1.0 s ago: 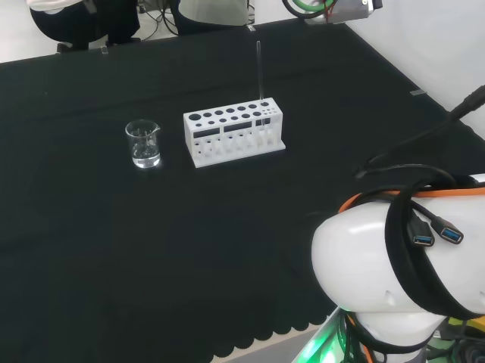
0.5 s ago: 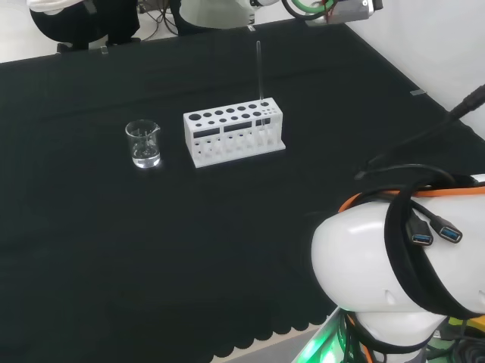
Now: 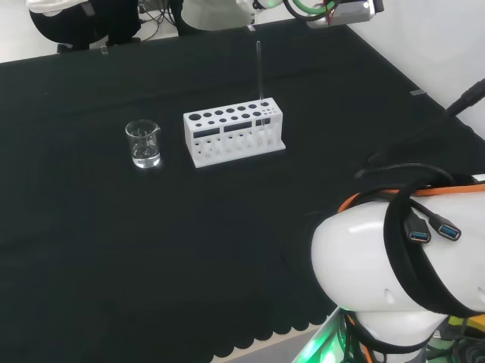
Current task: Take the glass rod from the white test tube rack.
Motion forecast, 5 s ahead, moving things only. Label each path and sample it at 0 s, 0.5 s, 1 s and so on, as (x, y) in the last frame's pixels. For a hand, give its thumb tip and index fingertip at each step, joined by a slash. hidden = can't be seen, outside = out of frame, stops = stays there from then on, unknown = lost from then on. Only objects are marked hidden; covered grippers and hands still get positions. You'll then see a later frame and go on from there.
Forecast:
white robot hand: outside outside outside outside outside outside outside (239, 11)/(246, 0) (241, 21)/(248, 2) (243, 33)/(249, 11) (246, 45)/(251, 24)

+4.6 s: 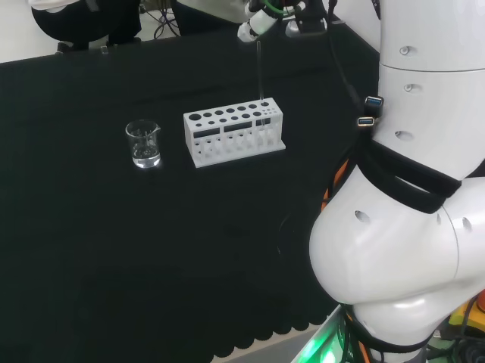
glass rod: (261, 91) (261, 91) (261, 91) (261, 91) (261, 91) (260, 90) (260, 90) (260, 88) (260, 78) (259, 63) (254, 49)
white robot hand: (243, 35)/(249, 13) (247, 47)/(251, 27) (251, 60)/(252, 42) (253, 60)/(253, 44) (253, 60)/(251, 52) (254, 60)/(252, 53) (255, 60)/(253, 53) (257, 57)/(255, 50) (259, 48)/(256, 40) (258, 32)/(255, 25) (256, 18)/(253, 12)

